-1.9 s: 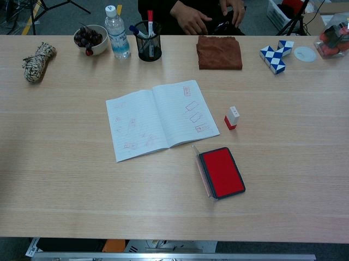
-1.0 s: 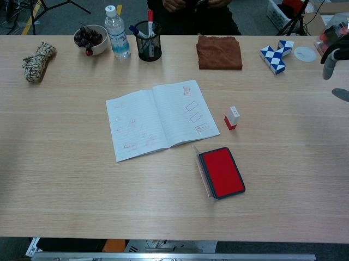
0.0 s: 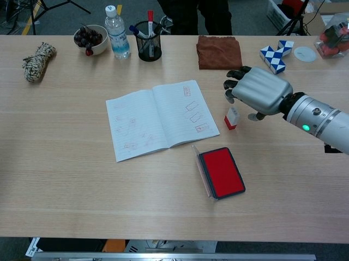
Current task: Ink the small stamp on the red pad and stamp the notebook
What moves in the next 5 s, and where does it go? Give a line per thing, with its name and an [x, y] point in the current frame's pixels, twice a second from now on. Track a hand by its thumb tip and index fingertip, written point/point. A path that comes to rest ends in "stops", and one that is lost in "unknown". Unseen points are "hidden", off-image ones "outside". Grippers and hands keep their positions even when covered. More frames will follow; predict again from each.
small white and red stamp: [232, 118] [232, 118] [233, 119] [237, 120] [237, 120] [237, 120] [237, 120] [237, 120] [235, 122] [228, 149] [225, 162]
right robot hand: [250, 117]/[232, 102] [240, 117]/[224, 104] [246, 123]/[230, 110] [250, 124]/[234, 110] [245, 121]/[233, 112] [245, 122]/[235, 114] [244, 122]/[236, 115] [242, 120]/[236, 115] [240, 122]/[234, 116] [234, 147]/[226, 143] [230, 160]/[222, 156]

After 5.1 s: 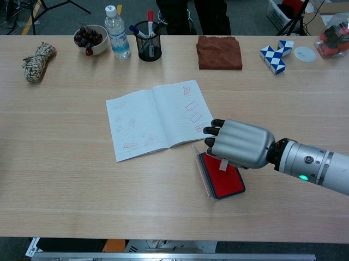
small white and red stamp: [224, 164] [225, 165] [225, 165] [222, 155] [212, 119] [204, 103] [200, 96] [186, 114] [178, 120] [179, 126] [180, 126]
right robot hand: [229, 162]/[221, 158] [230, 164]/[221, 162] [230, 164]/[221, 161] [227, 154]/[219, 150] [217, 119]/[210, 114] [208, 101]/[201, 96] [204, 95]/[197, 90] [190, 111]/[183, 107] [182, 118]/[174, 114] [184, 125]/[175, 120] [184, 125]/[176, 121]

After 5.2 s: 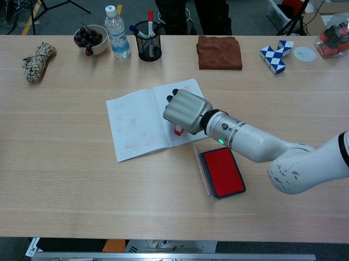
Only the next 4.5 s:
small white and red stamp: [180, 126] [180, 126] [180, 123] [193, 112] [221, 101] [238, 106] [241, 111] stops
right robot hand: [184, 125]/[176, 121] [184, 125]/[176, 121] [185, 123]/[177, 119] [198, 112]/[189, 107] [226, 102]/[218, 96] [242, 107]/[235, 101] [246, 112]/[238, 106] [247, 112]/[240, 106] [249, 112]/[238, 103] [267, 90]/[252, 73]

